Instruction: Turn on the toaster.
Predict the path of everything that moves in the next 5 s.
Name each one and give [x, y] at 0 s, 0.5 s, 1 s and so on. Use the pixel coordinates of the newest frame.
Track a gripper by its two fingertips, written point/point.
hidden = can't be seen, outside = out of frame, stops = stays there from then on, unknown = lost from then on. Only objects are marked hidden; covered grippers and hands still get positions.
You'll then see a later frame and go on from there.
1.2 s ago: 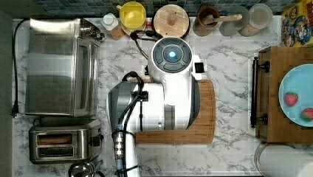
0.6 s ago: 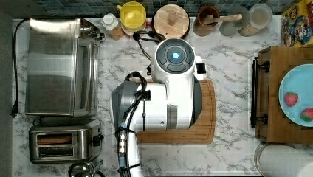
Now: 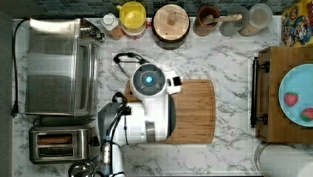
gripper: [151, 95]/[147, 93] [128, 121]/[124, 120] [116, 138]/[112, 138] [105, 142]/[100, 142] [97, 145]/[93, 145] [96, 138]/[91, 138] [106, 137]/[102, 137] [107, 140]/[103, 140] [112, 139]/[108, 138] [119, 137]/[116, 136] [123, 132]/[119, 131]

